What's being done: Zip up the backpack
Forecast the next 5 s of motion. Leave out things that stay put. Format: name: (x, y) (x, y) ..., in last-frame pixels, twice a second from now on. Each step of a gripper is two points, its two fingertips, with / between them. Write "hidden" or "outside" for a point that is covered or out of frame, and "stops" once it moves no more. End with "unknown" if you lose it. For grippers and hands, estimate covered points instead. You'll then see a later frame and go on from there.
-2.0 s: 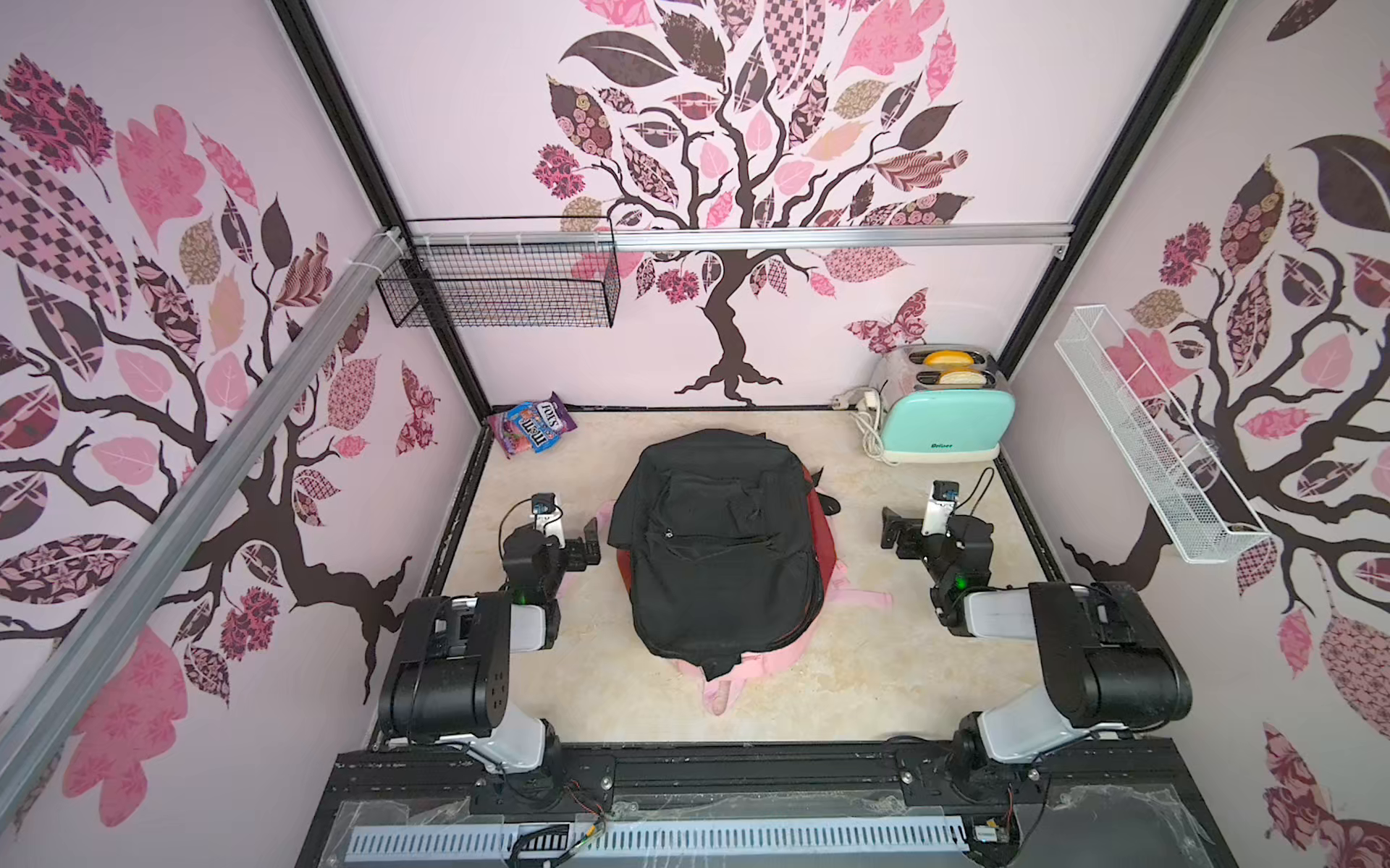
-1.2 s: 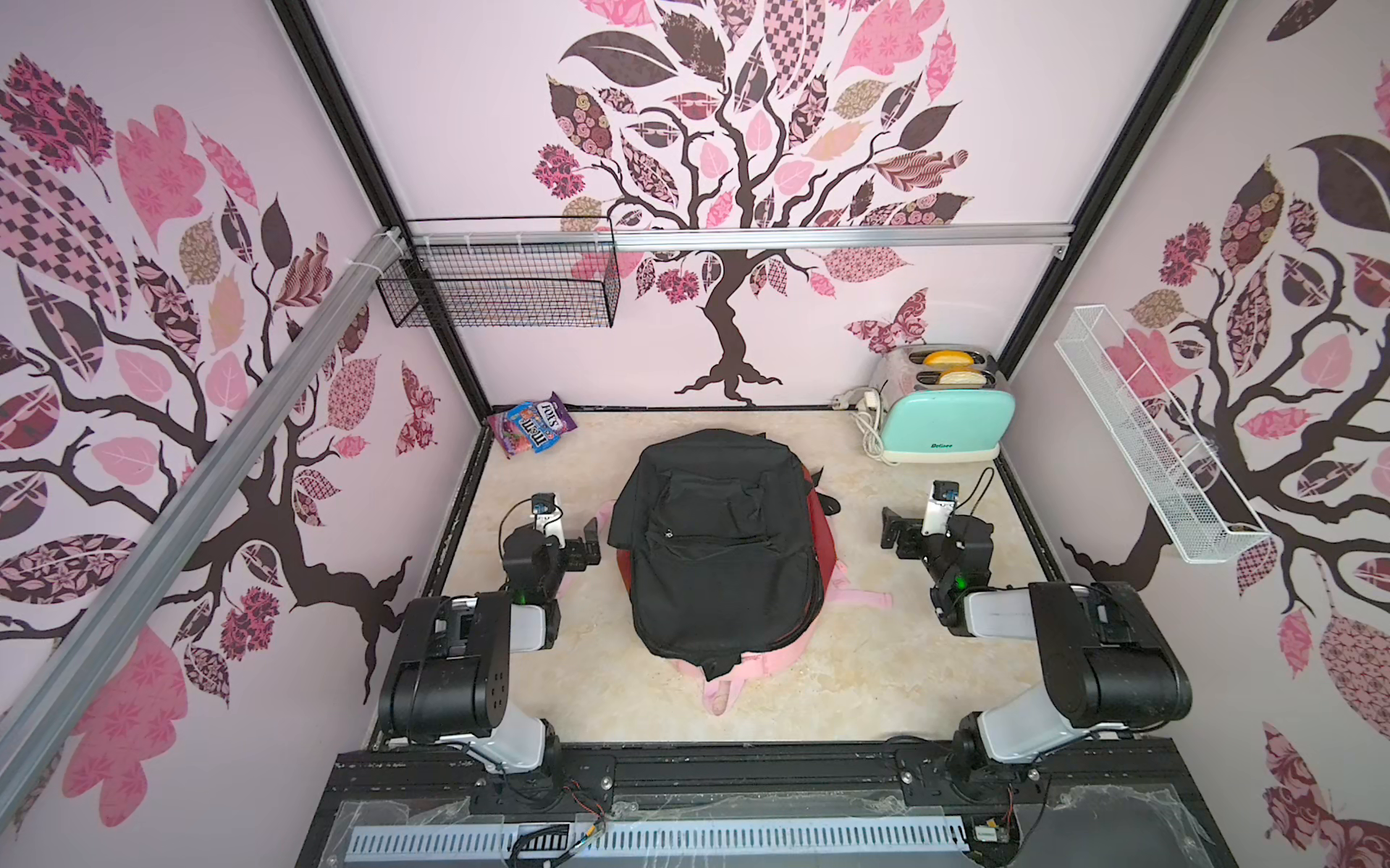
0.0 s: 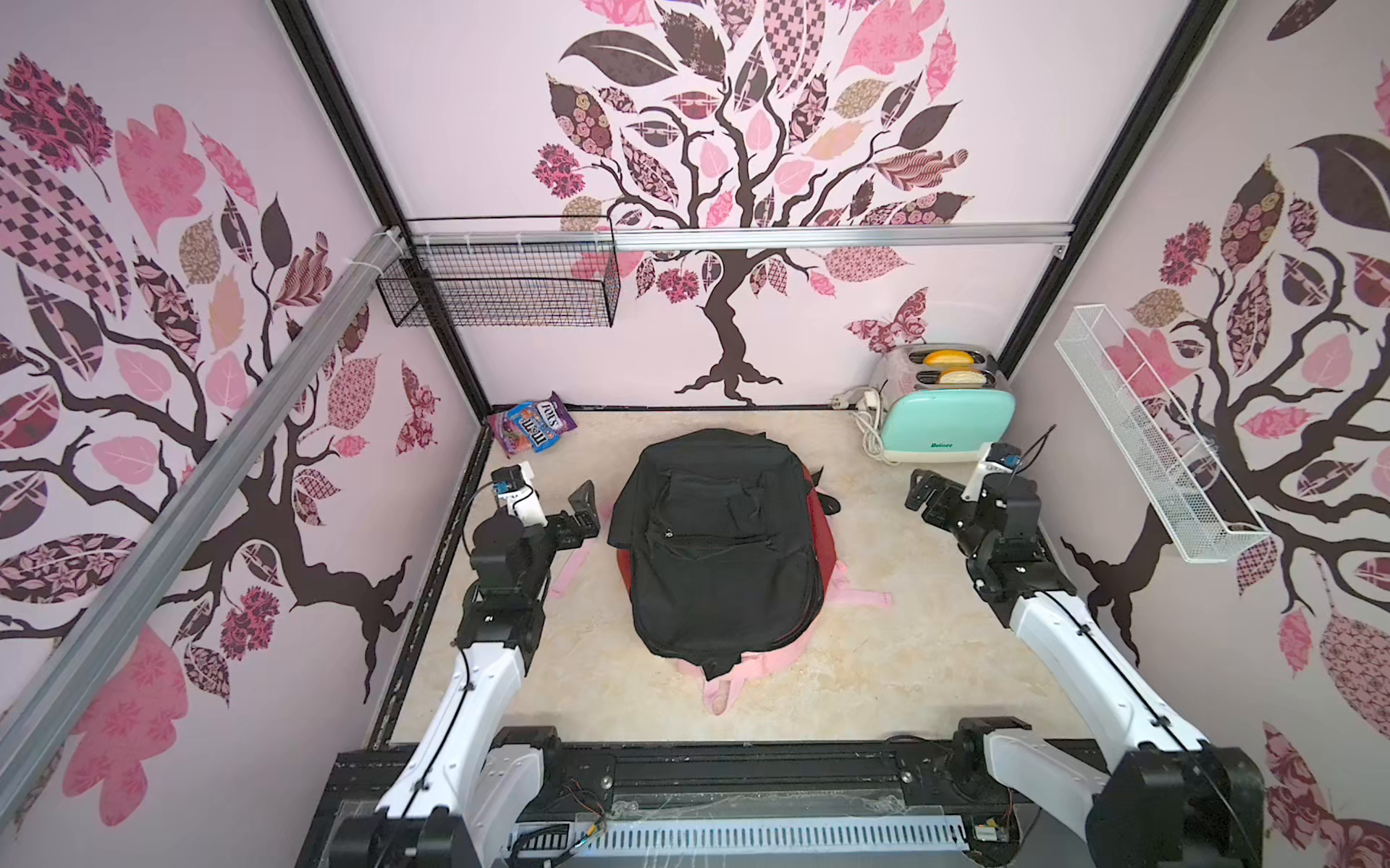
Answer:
robot's left gripper: (538, 492)/(591, 484) (544, 505)/(596, 492) (557, 511)/(614, 493) (576, 502)/(631, 478) (560, 539)/(610, 510) (589, 552)/(636, 528) (603, 543)/(641, 518) (625, 538)/(658, 517) (647, 531)/(660, 524) stops
robot's right gripper: (914, 473)/(963, 493) (906, 473)/(946, 500) (864, 474)/(908, 491) (854, 456)/(910, 468) (819, 477)/(864, 485) (799, 504)/(836, 514) (788, 524)/(810, 531) (787, 518)/(794, 520) (788, 513)/(794, 514) (791, 504)/(823, 510) (737, 495)/(753, 492)

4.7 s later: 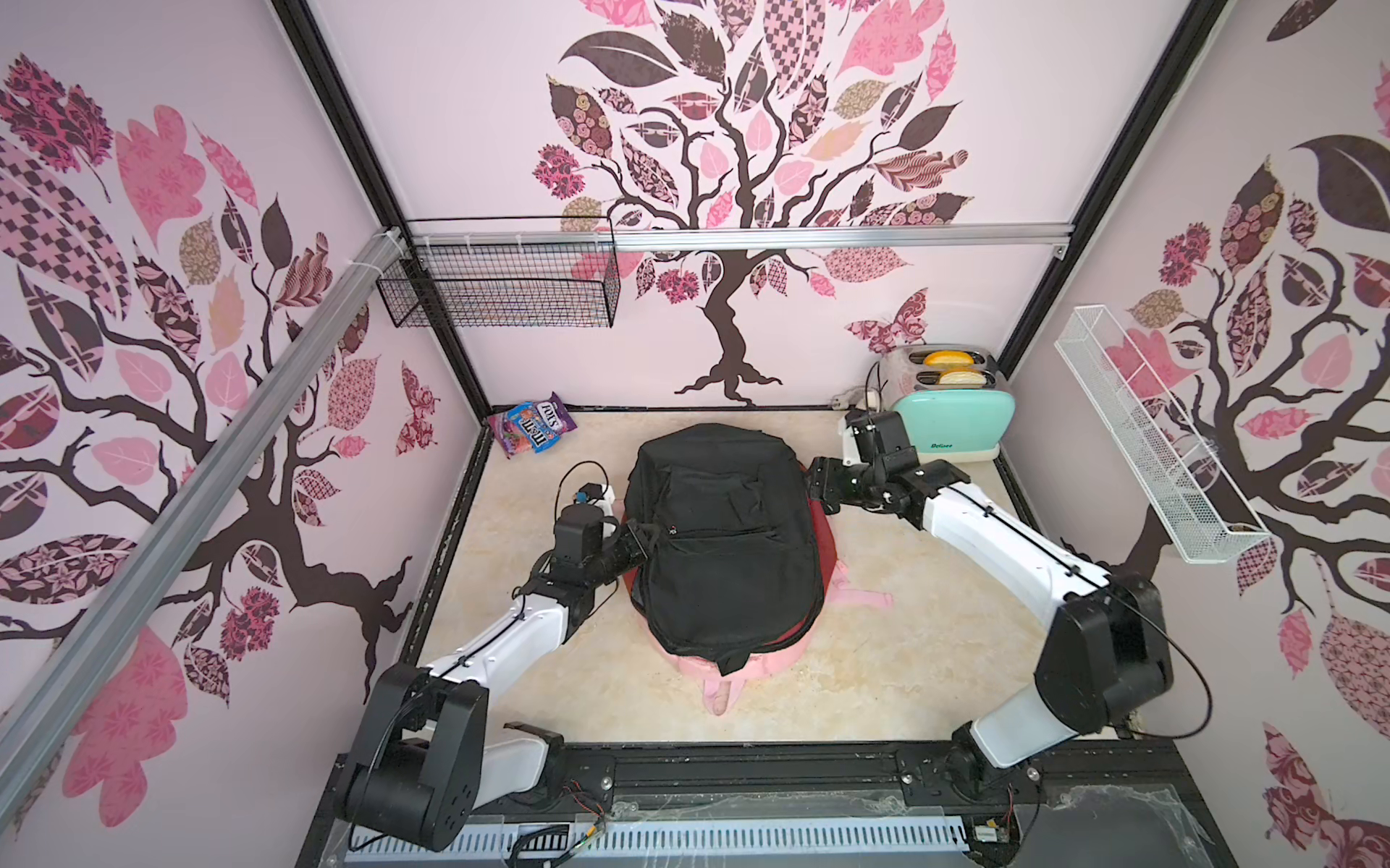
robot's right gripper: (801, 480)/(835, 485) (706, 532)/(717, 530) (695, 553)/(704, 551) (685, 548)/(700, 544) (657, 534)/(672, 528) (654, 526)/(670, 519) (655, 520)/(659, 518) (679, 527)/(680, 526) (699, 523)/(701, 523) (742, 516)/(743, 516) (773, 512)/(774, 512)

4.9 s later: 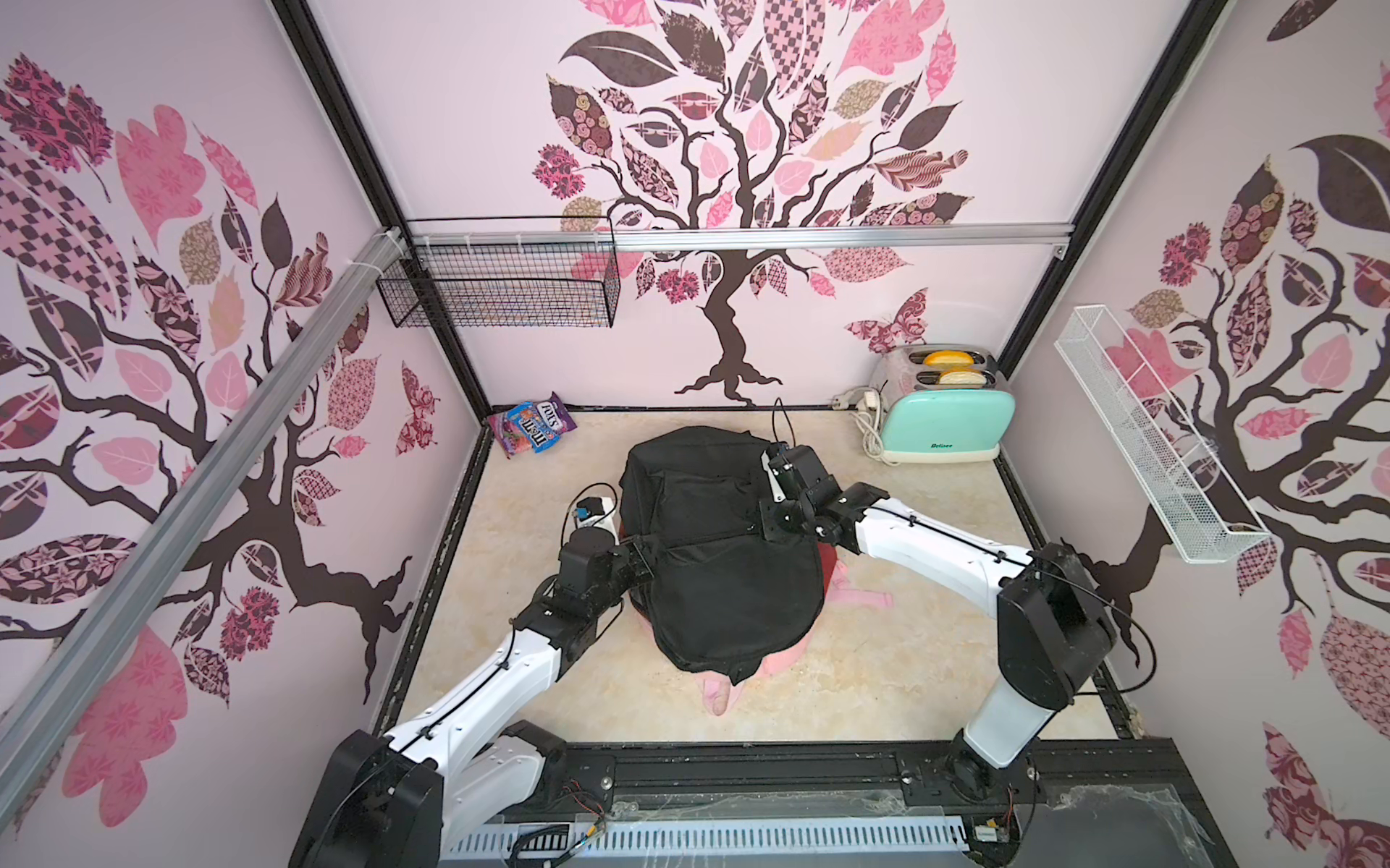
black backpack: (721, 551) (716, 548) (697, 545) (665, 543) (662, 544) (673, 544) (695, 550) (708, 553) stops
red backpack: (728, 549) (728, 549) (728, 549) (727, 548) (728, 544) (749, 535) (810, 509) (799, 506) (730, 542) (734, 564) (732, 564)
robot's left gripper: (650, 540)/(654, 538) (648, 540)/(652, 538) (618, 529)/(622, 526) (590, 543)/(595, 541) (587, 548)/(592, 546) (598, 545)/(602, 542) (622, 540)/(627, 538) (638, 549)/(642, 546) (637, 551)/(641, 548) (596, 544)/(618, 528) (607, 564)/(627, 546)
robot's right gripper: (767, 512)/(769, 512) (780, 505)/(789, 504) (815, 487)/(849, 495) (797, 509)/(829, 517) (788, 511)/(794, 513) (793, 477)/(795, 477) (857, 445)/(859, 445) (836, 426)/(838, 425) (791, 509)/(792, 510) (803, 524)/(804, 525) (803, 524)/(805, 525)

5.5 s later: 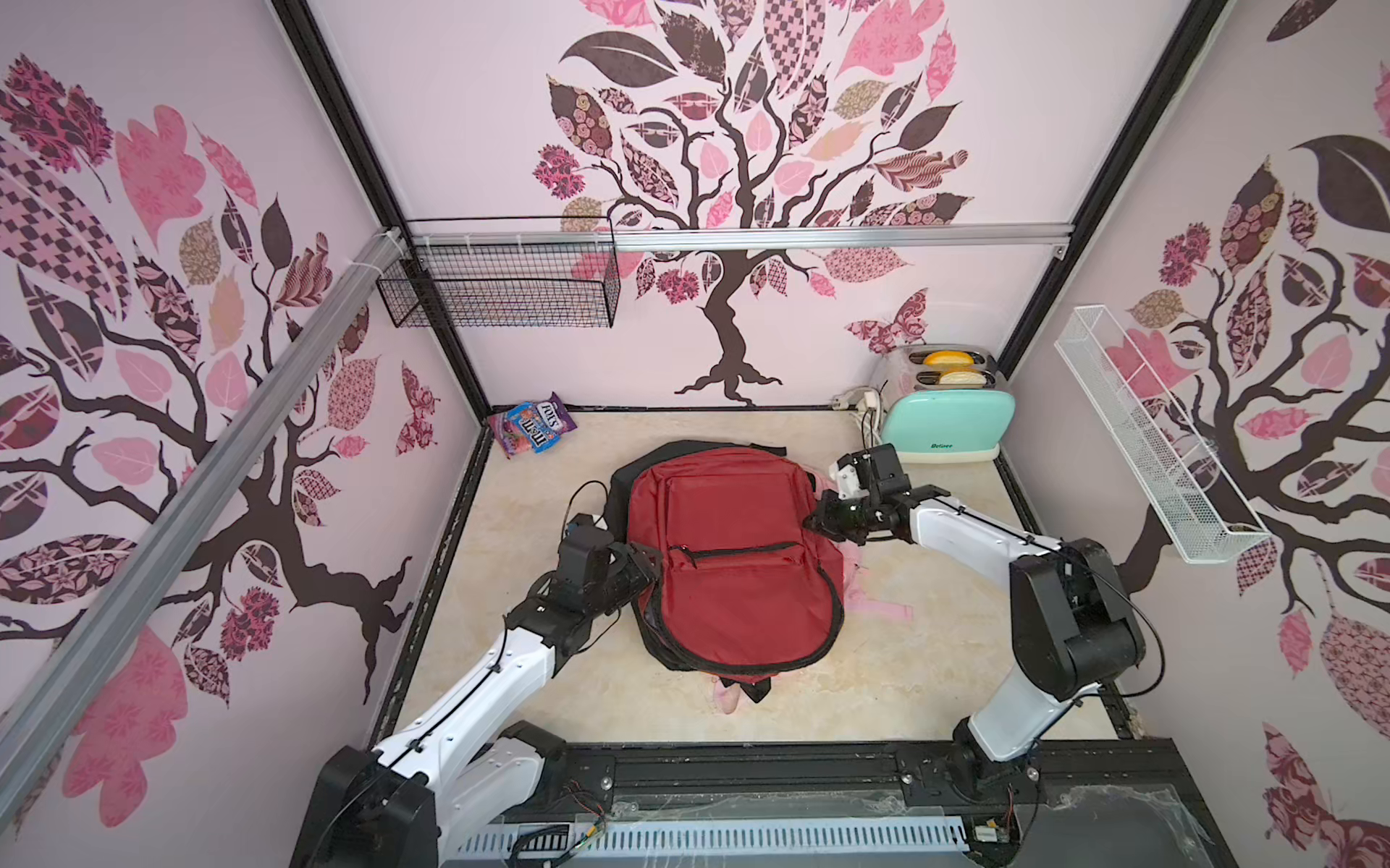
robot's left gripper: (644, 568)/(661, 553) (652, 568)/(670, 553) (649, 568)/(663, 560) (657, 569)/(660, 567) (660, 565)/(663, 563) (662, 564)/(665, 562) (663, 563)/(666, 561) (663, 563)/(667, 561) (638, 562)/(658, 548) (641, 565)/(666, 547) (614, 561)/(649, 538)
robot's right gripper: (802, 523)/(804, 524) (794, 519)/(796, 520) (785, 514)/(787, 515) (789, 509)/(803, 513) (756, 487)/(774, 486) (698, 546)/(711, 542) (687, 562)/(701, 558) (689, 564)/(691, 563) stops

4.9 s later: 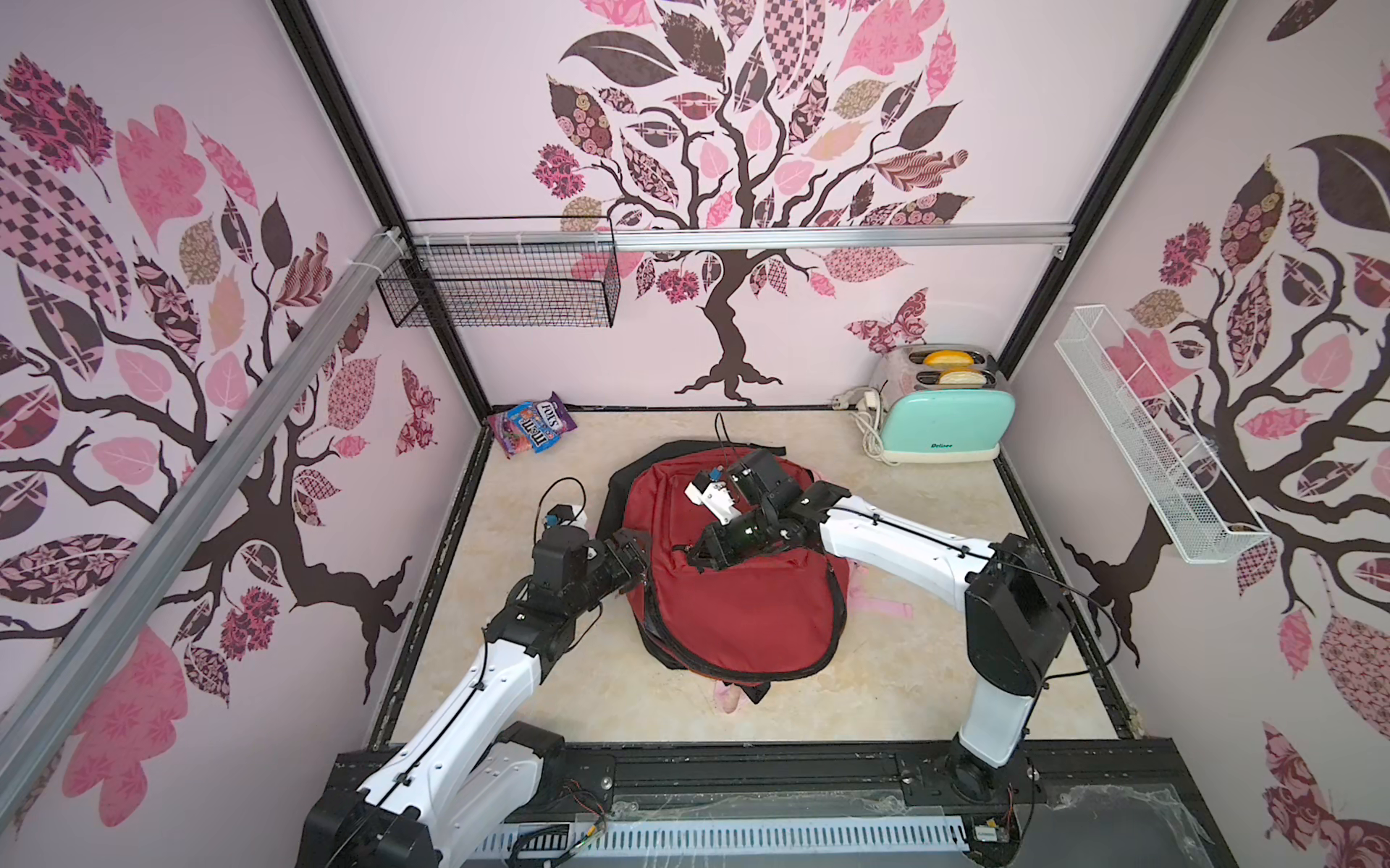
robot's left gripper: (614, 560)/(649, 536) (619, 557)/(655, 533) (654, 547)/(685, 530) (659, 553)/(676, 543) (636, 571)/(662, 555) (657, 569)/(683, 554) (676, 566)/(689, 558) (679, 563)/(681, 562) (672, 563)/(675, 561) (673, 555)/(676, 553) (666, 531)/(669, 529)
robot's right gripper: (688, 562)/(688, 562) (690, 562)/(691, 562) (688, 561)/(689, 561) (674, 564)/(675, 564) (687, 573)/(688, 573) (700, 571)/(701, 571) (696, 573)/(697, 573) (701, 569)/(702, 568) (751, 555)/(752, 555) (802, 537)/(803, 538) (808, 518)/(809, 518)

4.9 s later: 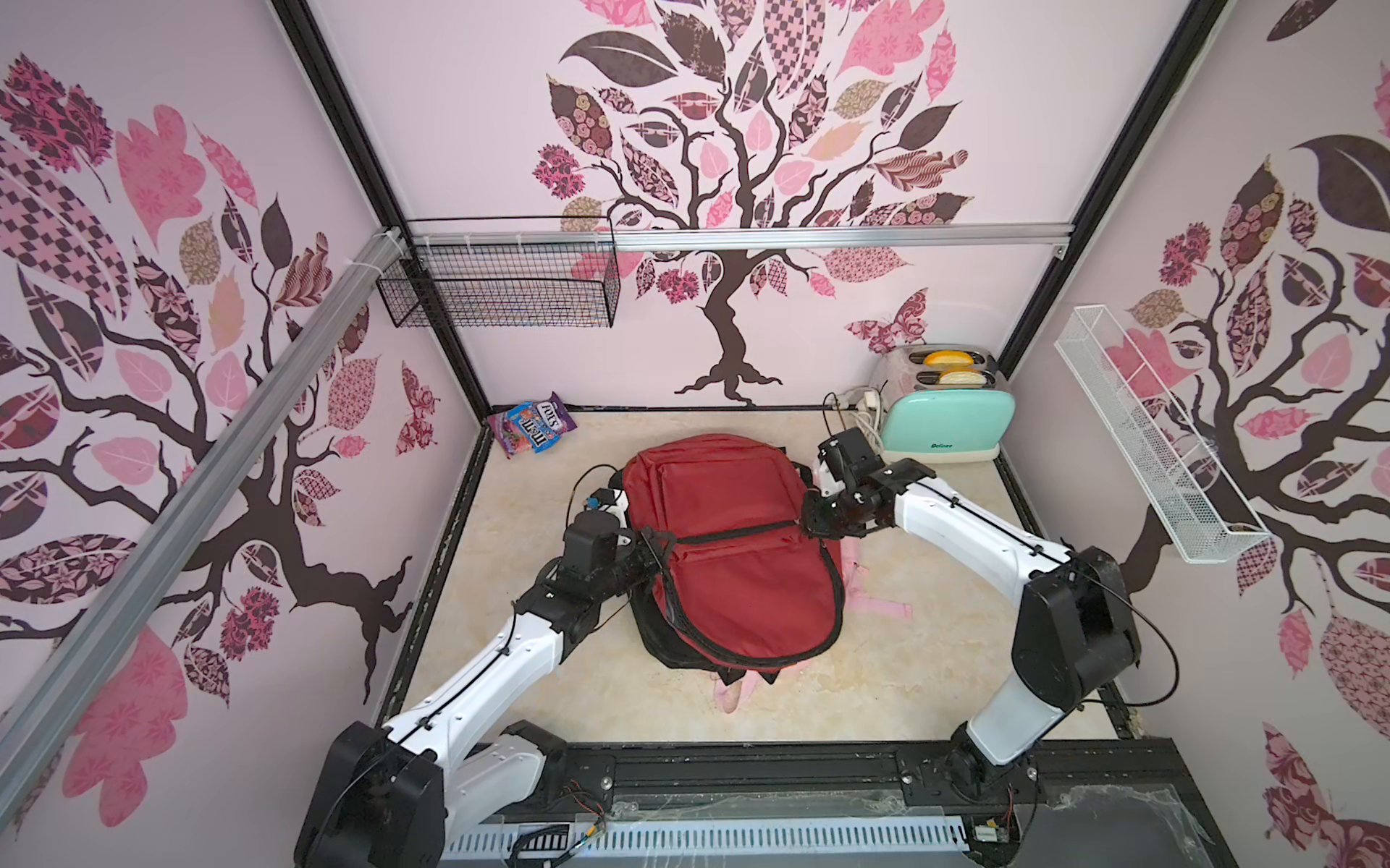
red backpack: (734, 551) (721, 540) (715, 533) (710, 527) (693, 536) (693, 553) hidden hidden hidden (699, 560) (695, 560)
pink backpack: (745, 571) (751, 571) (754, 568) (746, 562) (758, 565) (820, 569) (788, 546) (738, 540) (731, 554) (723, 569) (723, 569)
robot's left gripper: (667, 538)/(670, 536) (645, 537)/(648, 535) (644, 534)/(648, 532) (641, 531)/(644, 529) (635, 542)/(639, 540) (632, 558)/(635, 556) (641, 550)/(645, 548) (649, 553)/(652, 550) (644, 556)/(647, 553) (570, 548)/(596, 531) (624, 584)/(647, 567)
robot's right gripper: (809, 526)/(810, 526) (855, 474)/(883, 491) (833, 505)/(855, 526) (811, 511)/(812, 513) (797, 476)/(800, 477) (842, 491)/(846, 491) (866, 470)/(869, 469) (789, 440)/(790, 441) (793, 492)/(796, 494) stops

